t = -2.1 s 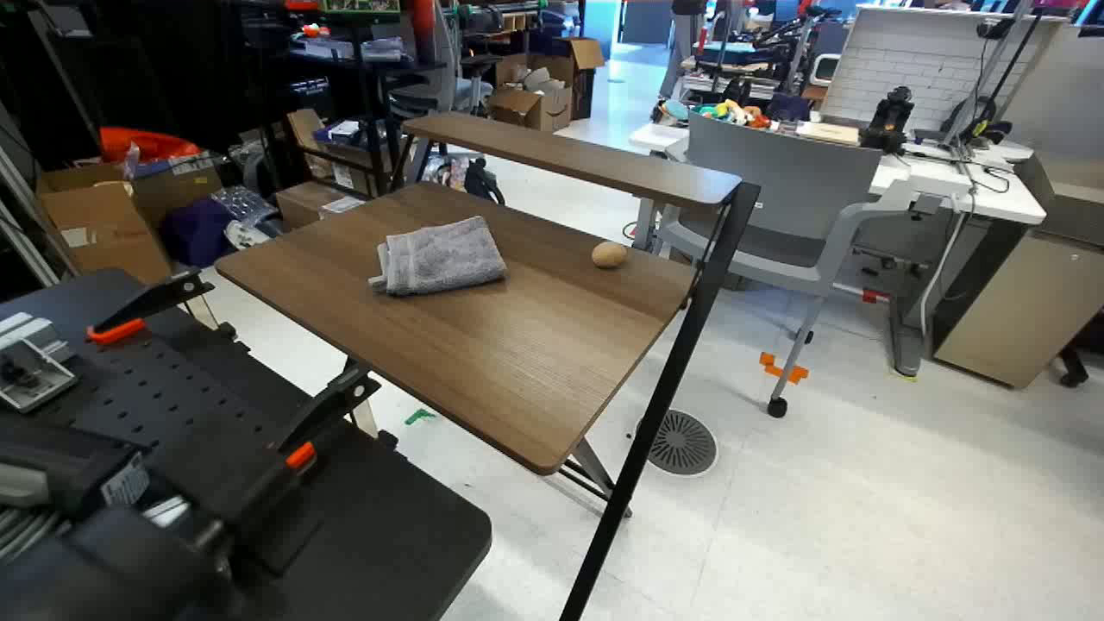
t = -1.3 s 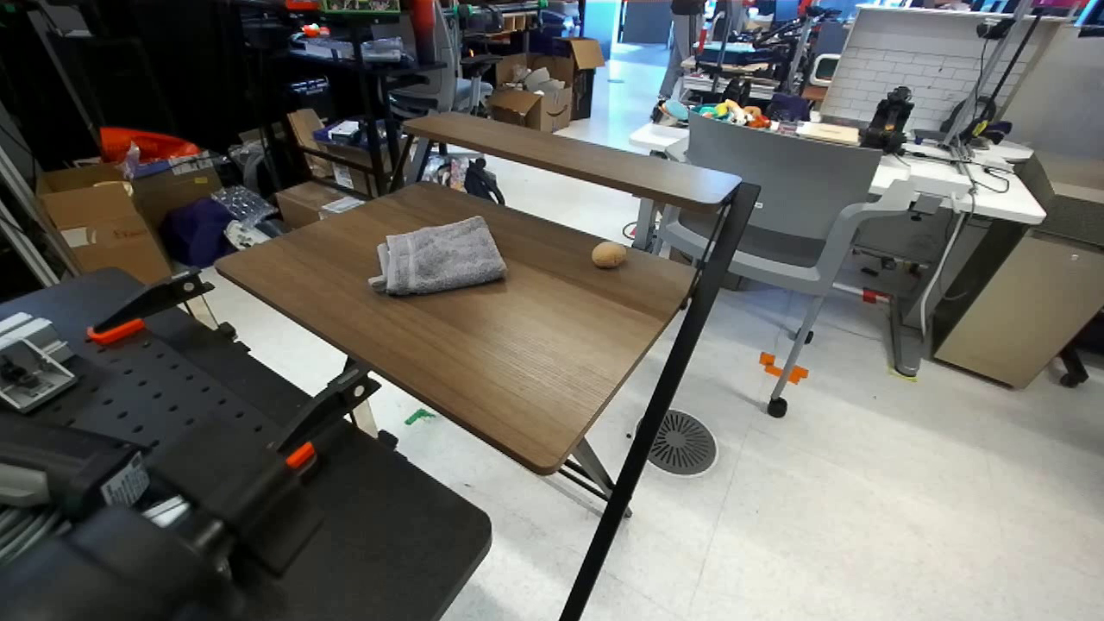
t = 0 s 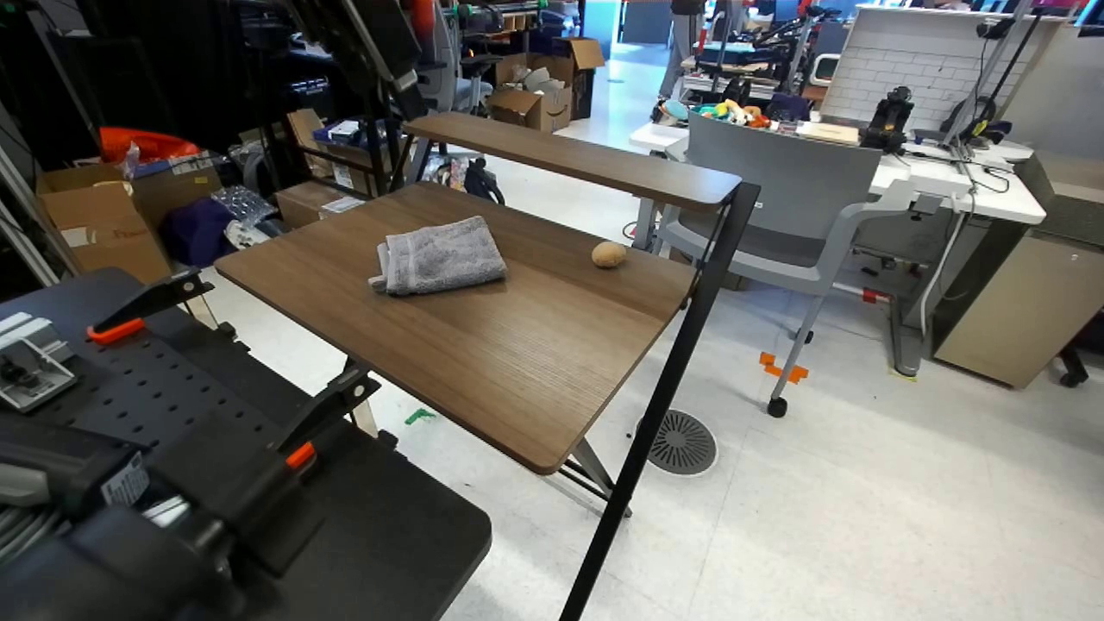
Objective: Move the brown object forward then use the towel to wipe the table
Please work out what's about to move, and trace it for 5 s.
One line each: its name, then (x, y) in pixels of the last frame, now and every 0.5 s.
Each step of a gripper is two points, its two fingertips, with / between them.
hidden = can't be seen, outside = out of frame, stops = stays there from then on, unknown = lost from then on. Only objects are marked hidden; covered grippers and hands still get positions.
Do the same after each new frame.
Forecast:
gripper: (419, 113)/(372, 90) (609, 154)/(567, 126) (624, 200)/(594, 169) (635, 197)/(595, 167) (553, 227)/(510, 194) (552, 229)/(514, 193) (581, 247)/(549, 212) (627, 243)/(593, 215) (626, 256)/(596, 227) (630, 261)/(601, 233) (634, 268)/(605, 240)

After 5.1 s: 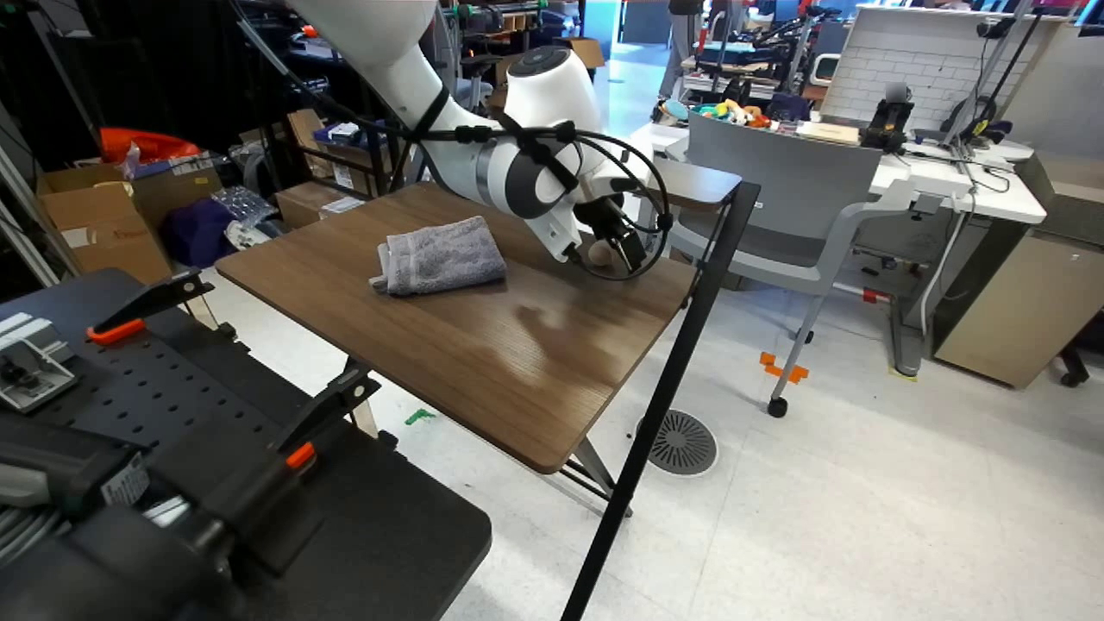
brown egg-shaped object: (605, 254) (601, 250) (596, 248) (582, 257) (564, 285) (558, 322) (556, 354) (559, 368) (543, 367) (529, 405) (528, 401)
gripper: (633, 268)/(604, 240) (614, 262)/(591, 238) (607, 256)/(600, 248) (601, 263)/(597, 259) (541, 321)/(536, 317) (544, 351)/(541, 345) (569, 365)/(567, 359) (564, 388)/(563, 382) (553, 381)/(550, 368) (549, 404)/(533, 368) (541, 383)/(521, 344)

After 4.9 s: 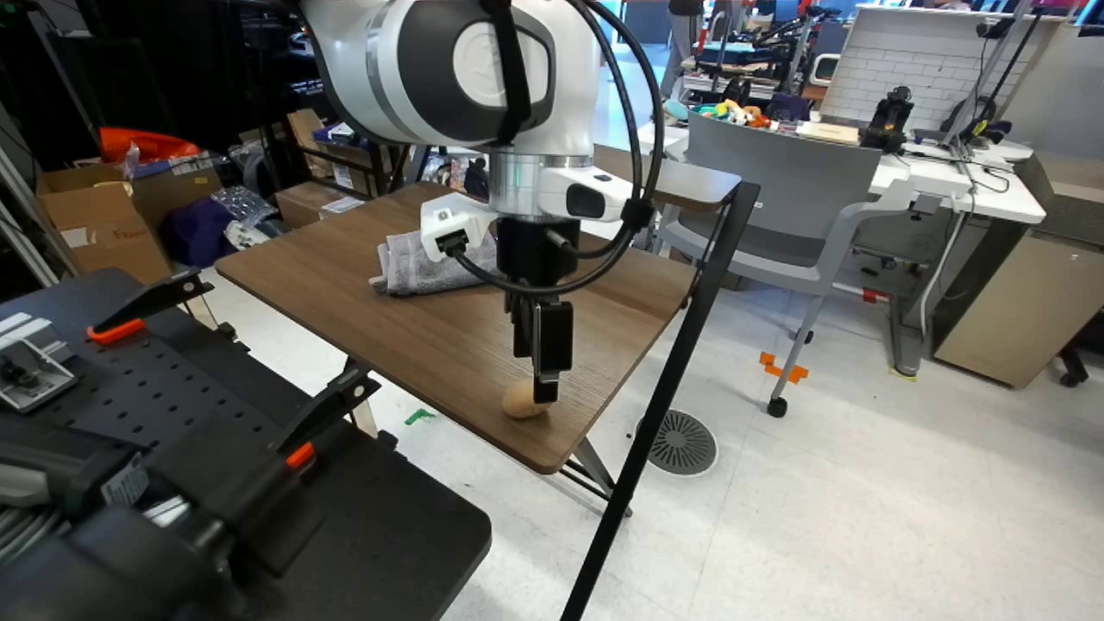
gray folded towel: (442, 257) (442, 257) (442, 257) (443, 259) (454, 269) (480, 276) (550, 291) (571, 290) (499, 250) (529, 258) (571, 263)
gripper: (544, 396)/(524, 357) (487, 270)/(477, 233) (437, 193)/(432, 151) (442, 265)/(434, 225) (454, 284)/(442, 248) (479, 300)/(472, 261) (557, 322)/(560, 279) (587, 323)/(592, 278) (497, 267)/(500, 224) (525, 274)/(532, 231) (599, 292)/(606, 246)

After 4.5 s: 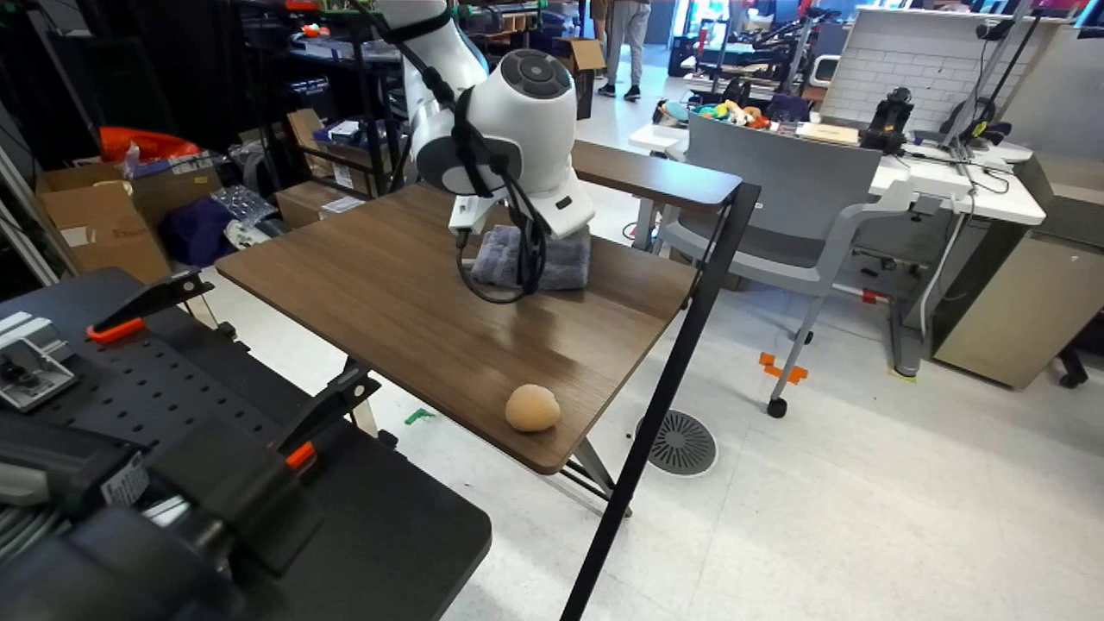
gray folded towel: (531, 259) (573, 263) (552, 249) (447, 219) (395, 218) (454, 258) (482, 300) (393, 303) (337, 293) (382, 285) (506, 289)
gripper: (530, 276)/(537, 232) (602, 292)/(609, 246) (557, 262)/(561, 217) (423, 222)/(424, 179) (383, 224)/(386, 181) (460, 282)/(466, 239) (488, 329)/(492, 286) (394, 327)/(394, 287) (304, 320)/(295, 279) (386, 297)/(380, 255) (506, 316)/(507, 272)

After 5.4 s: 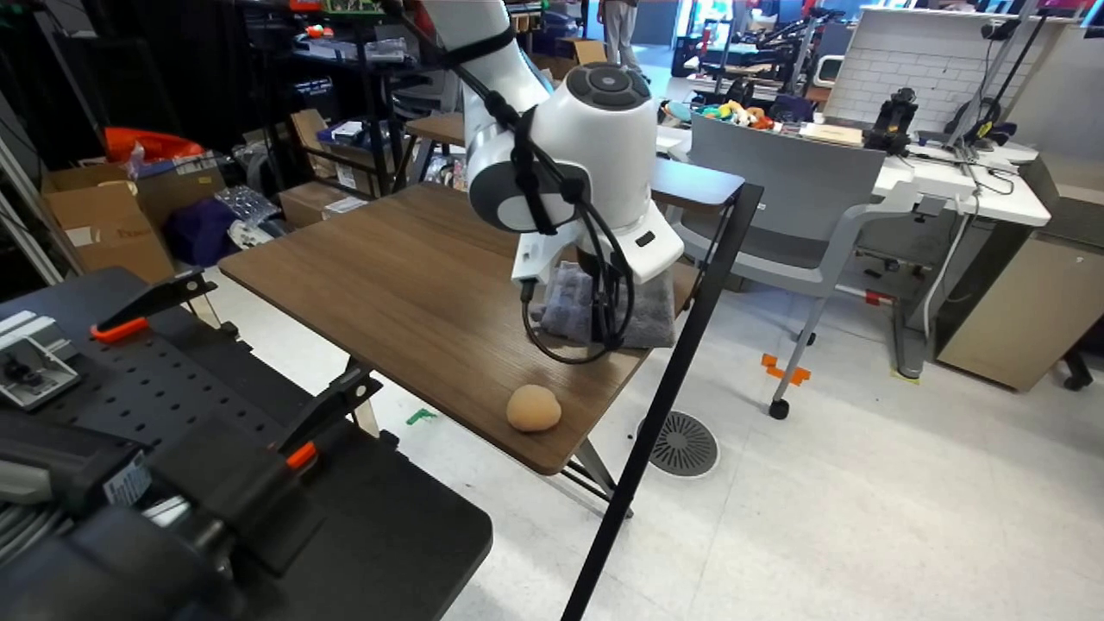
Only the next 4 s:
gray folded towel: (605, 305) (554, 281) (436, 253) (375, 230) (421, 232) (515, 255) (533, 271) (454, 273) (337, 267)
gripper: (601, 330)/(604, 281) (550, 304)/(558, 259) (427, 273)/(436, 230) (348, 245)/(356, 205) (421, 242)/(432, 203) (513, 272)/(527, 233) (551, 301)/(564, 260) (436, 298)/(441, 255) (308, 282)/(302, 236)

